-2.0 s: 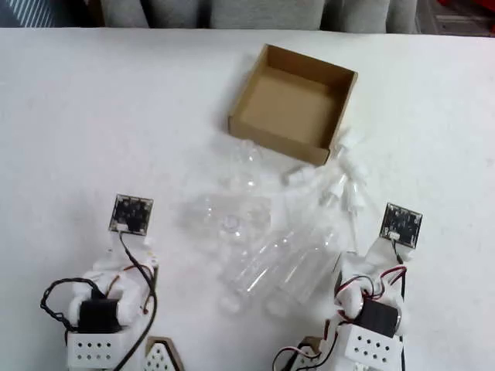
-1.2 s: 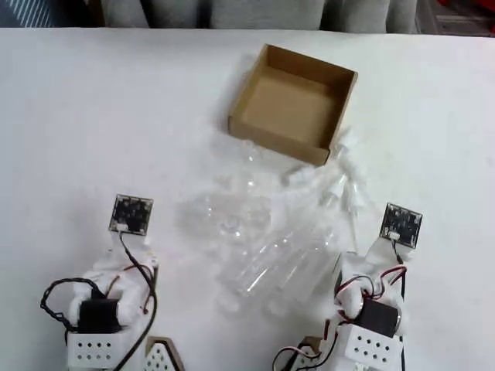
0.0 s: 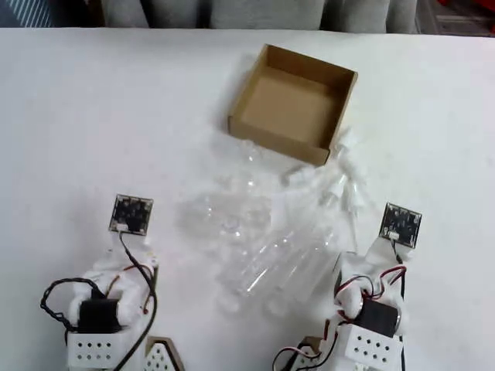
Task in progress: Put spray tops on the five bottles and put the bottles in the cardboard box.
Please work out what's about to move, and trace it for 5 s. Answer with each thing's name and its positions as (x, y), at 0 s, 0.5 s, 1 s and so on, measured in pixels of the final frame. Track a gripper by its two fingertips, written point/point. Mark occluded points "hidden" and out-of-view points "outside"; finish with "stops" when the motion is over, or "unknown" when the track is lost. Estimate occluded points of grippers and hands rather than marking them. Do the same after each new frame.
clear plastic bottle: (245, 167) (245, 167) (245, 167) (245, 167) (245, 167) (246, 166) (247, 165) (247, 164) (245, 163) (243, 162) (203, 147)
left gripper: (136, 237)/(143, 237) (136, 237)/(143, 237) (136, 237)/(143, 237) (136, 235)/(143, 236) (137, 198)/(144, 197) (170, 172)/(178, 173) (212, 150)/(221, 152) (237, 140)/(249, 143) (236, 148)/(254, 152) (235, 155)/(260, 162) (187, 147)/(213, 146)

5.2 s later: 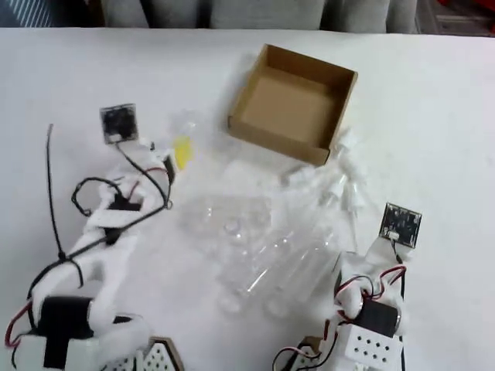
clear plastic bottle: (183, 139) (188, 140) (203, 141) (208, 141) (209, 143) (204, 149) (196, 155) (189, 162) (180, 174) (171, 188) (161, 203)
left gripper: (164, 142)/(189, 138) (172, 146)/(200, 135) (175, 141)/(206, 120) (176, 132)/(202, 104) (177, 132)/(200, 99) (176, 141)/(201, 112) (173, 153)/(198, 130) (169, 165)/(195, 147) (165, 175)/(190, 166) (159, 186)/(185, 185) (153, 196)/(180, 203)

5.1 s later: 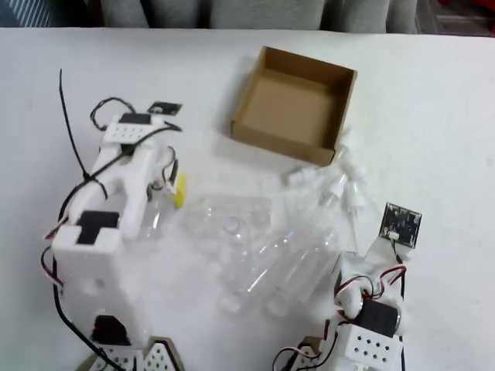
clear plastic bottle: (159, 206) (162, 209) (170, 211) (171, 212) (171, 213) (170, 214) (169, 215) (167, 216) (165, 217) (160, 211) (153, 201)
left gripper: (152, 198)/(179, 207) (151, 199)/(190, 206) (151, 198)/(196, 200) (153, 197)/(199, 195) (154, 196)/(200, 196) (155, 195)/(201, 198) (156, 196)/(200, 200) (158, 199)/(194, 204) (158, 199)/(190, 206) (152, 194)/(184, 200) (145, 189)/(176, 192)
right gripper: (362, 258)/(370, 260) (362, 258)/(370, 260) (362, 258)/(370, 260) (362, 258)/(370, 260) (362, 258)/(370, 260) (362, 258)/(370, 260) (362, 258)/(370, 260) (362, 258)/(370, 260) (359, 254)/(367, 255) (354, 242)/(361, 240) (345, 231)/(351, 225)

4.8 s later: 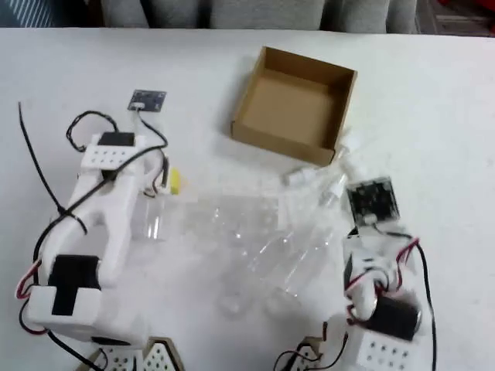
clear plastic bottle: (154, 203) (152, 199) (150, 197) (149, 196) (149, 196) (149, 196) (149, 193) (143, 189) (164, 182) (191, 176) (170, 184)
white spray top: (303, 175) hidden (303, 175) hidden (303, 175) (304, 175) hidden hidden hidden (290, 70) (241, 86)
left gripper: (145, 190)/(176, 194) (143, 187)/(175, 190) (141, 184)/(172, 188) (141, 183)/(172, 186) (141, 183)/(172, 186) (141, 182)/(172, 185) (140, 180)/(171, 183) (131, 173)/(165, 176) (152, 159)/(190, 169) (181, 149)/(224, 163) (156, 162)/(197, 169)
right gripper: (350, 233)/(357, 229) (337, 227)/(341, 220) (329, 218)/(331, 205) (322, 206)/(320, 186) (315, 194)/(313, 169) (308, 186)/(308, 166) (320, 164)/(326, 151) (336, 156)/(350, 149) (315, 122)/(340, 117) (272, 74)/(306, 67) (221, 86)/(253, 75)

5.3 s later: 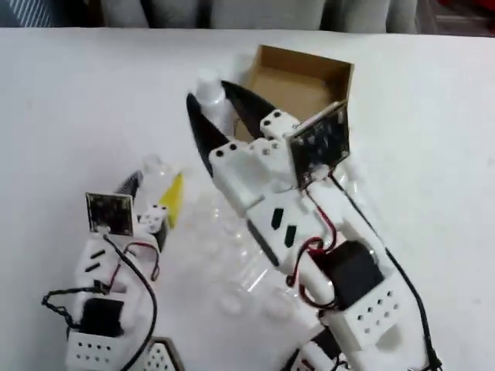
clear plastic bottle: (157, 189) (164, 194) (180, 200) (190, 207) stops
white spray top: (212, 96) (216, 106) (223, 105) (218, 108) (211, 108) (207, 108) (203, 125) (203, 141) (196, 157) (193, 171) (193, 179)
left gripper: (142, 170)/(182, 172) (150, 176)/(190, 179) (168, 181)/(207, 188) (180, 189)/(217, 198) stops
right gripper: (190, 94)/(221, 80) (195, 106)/(228, 101) (199, 103)/(239, 102) (195, 107)/(233, 103) (191, 106)/(227, 102) (188, 106)/(222, 101) (185, 122)/(220, 117) (186, 141)/(218, 134) (180, 156)/(208, 148) (177, 170)/(203, 161) (177, 181)/(204, 169)

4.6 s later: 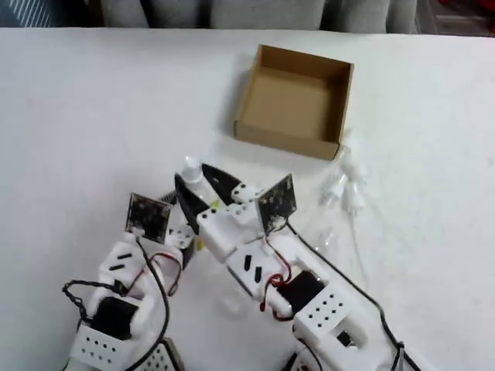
cardboard box: (295, 102) (295, 102) (295, 102) (295, 102) (295, 102) (295, 102) (295, 102) (295, 102) (292, 103) (276, 111) (257, 134)
right gripper: (176, 173)/(203, 163) (177, 182)/(204, 171) (177, 185)/(204, 168) (188, 184)/(234, 159) (228, 165)/(278, 145) (302, 116)/(314, 117) (334, 121)/(358, 122) (334, 127)/(360, 130) (326, 134)/(348, 135) (315, 140)/(329, 138) (301, 160)/(312, 156)

